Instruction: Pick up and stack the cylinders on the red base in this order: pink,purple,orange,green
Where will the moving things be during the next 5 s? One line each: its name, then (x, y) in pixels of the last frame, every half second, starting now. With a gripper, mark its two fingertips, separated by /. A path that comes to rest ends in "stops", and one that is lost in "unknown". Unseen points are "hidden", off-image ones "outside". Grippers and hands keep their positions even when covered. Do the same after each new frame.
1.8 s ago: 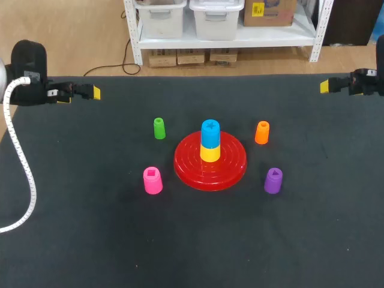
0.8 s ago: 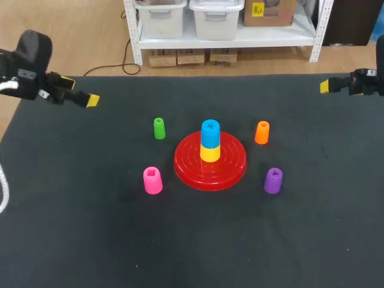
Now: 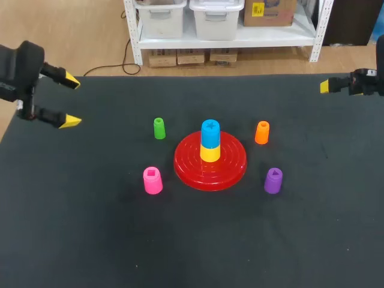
robot's left gripper: (80, 94)/(81, 126) (78, 97)/(75, 130) (78, 102)/(75, 134) (81, 99)/(75, 131) stops
robot's right gripper: (321, 96)/(347, 98) (321, 96)/(347, 98) (321, 96)/(347, 98) (321, 96)/(347, 98) (320, 94)/(346, 94) (273, 95)/(296, 78) (270, 107)/(282, 79) (230, 122)/(227, 88) (180, 149)/(165, 116) (162, 170)/(150, 140) (160, 181)/(150, 152)

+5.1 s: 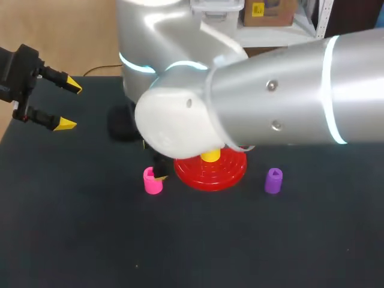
pink cylinder: (152, 181) (152, 181) (152, 181) (152, 181) (153, 181) (152, 165) (167, 130) (192, 99) (208, 110) (211, 114) (211, 115)
robot's right gripper: (159, 181)/(150, 153) (157, 194)/(146, 166) (156, 193)/(147, 165) (157, 195)/(148, 167) (153, 190)/(150, 178) (152, 181)/(149, 169) (165, 140)/(162, 129) (190, 104)/(189, 93) (206, 117)/(205, 106) (209, 120)/(209, 110) (209, 121)/(209, 112)

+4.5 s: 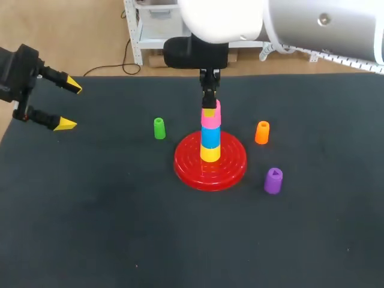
robot's right gripper: (209, 120)/(209, 110) (209, 121)/(209, 112) (208, 123)/(209, 114) (207, 125)/(208, 115) (207, 124)/(209, 115) (208, 126)/(210, 117) (207, 130)/(209, 117) (209, 119)/(212, 94) (249, 142)/(253, 115) (268, 181)/(277, 153) (269, 190)/(279, 162)

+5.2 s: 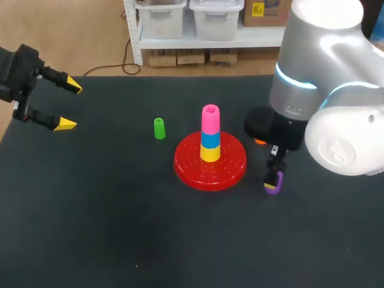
purple cylinder: (274, 181) (274, 181) (274, 181) (274, 181) (266, 159) (254, 108) (239, 90) (223, 95) (216, 97) (213, 99) (211, 102)
robot's right gripper: (269, 190)/(278, 163) (267, 193)/(276, 167) (269, 195)/(279, 168) (272, 188)/(276, 178) (263, 170)/(266, 160) (256, 115)/(257, 103) (239, 98)/(237, 86) (221, 103)/(220, 93) (216, 106)/(215, 96) (212, 108)/(212, 98) (213, 109)/(212, 100)

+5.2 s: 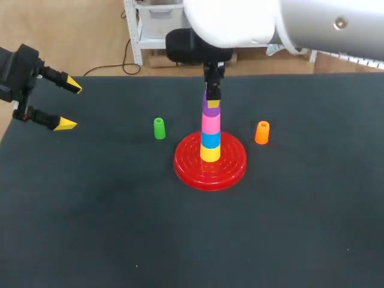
orange cylinder: (262, 133) (262, 133) (262, 133) (262, 133) (262, 133) (262, 133) (262, 133) (262, 133) (262, 133) (261, 125) (261, 116)
robot's right gripper: (213, 111)/(212, 101) (212, 113)/(211, 103) (213, 109)/(213, 82) (246, 111)/(253, 85) (256, 133)/(266, 111) (261, 143)/(273, 122) (258, 149)/(271, 128) (256, 147)/(269, 126) (257, 145)/(268, 128) (263, 143)/(267, 136) (261, 134)/(265, 126)

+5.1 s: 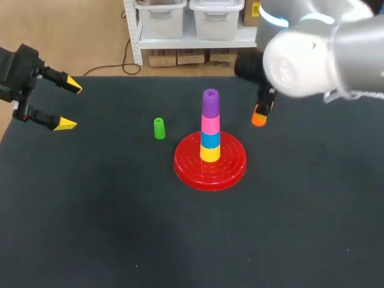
orange cylinder: (260, 115) (252, 73) (234, 63) (219, 74) (214, 81) (211, 84) stops
robot's right gripper: (260, 127)/(264, 119) (257, 81)/(259, 72) (240, 73)/(240, 63) (222, 83)/(221, 74) (218, 91)/(217, 82) (215, 93)/(214, 84) (214, 96)/(213, 88) (212, 97)/(211, 87) (203, 89)/(199, 61) (170, 102)/(166, 74) (155, 114)/(154, 88)

